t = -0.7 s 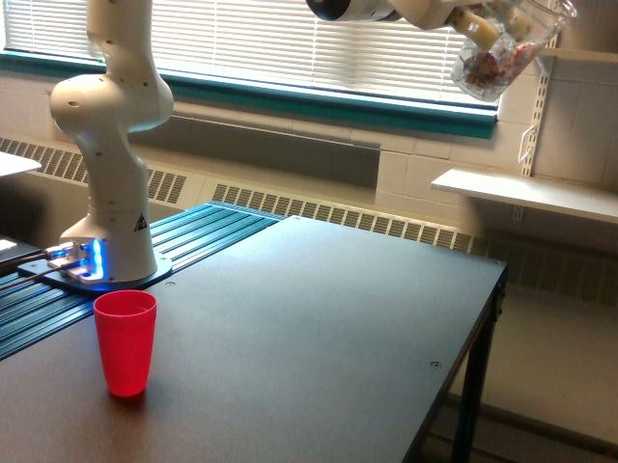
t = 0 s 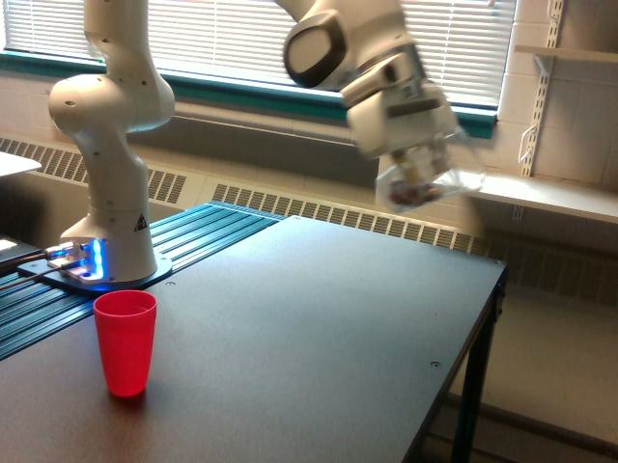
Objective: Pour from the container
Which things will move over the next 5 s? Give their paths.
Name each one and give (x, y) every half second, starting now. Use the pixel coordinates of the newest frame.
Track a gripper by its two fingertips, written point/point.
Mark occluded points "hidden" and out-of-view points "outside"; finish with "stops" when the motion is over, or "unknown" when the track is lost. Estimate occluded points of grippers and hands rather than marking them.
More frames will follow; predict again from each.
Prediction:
clear plastic cup: (431, 176) (362, 160) (309, 153) (266, 150) (221, 161) (174, 178) (154, 193) (134, 208) (121, 221) (132, 227) (128, 226)
pile of wrapped candies: (413, 192) (347, 175) (299, 165) (262, 160) (216, 167) (167, 179) (151, 191) (135, 204) (124, 215) (134, 224) (130, 242)
gripper: (429, 172)/(432, 172) (357, 163)/(360, 162) (300, 163)/(304, 162) (262, 157)/(267, 156) (214, 169)/(219, 168) (173, 177)/(179, 177) (146, 186)/(151, 186) (124, 207)/(129, 207) (123, 213)/(129, 213) (135, 218)/(141, 218) (131, 214)/(136, 214)

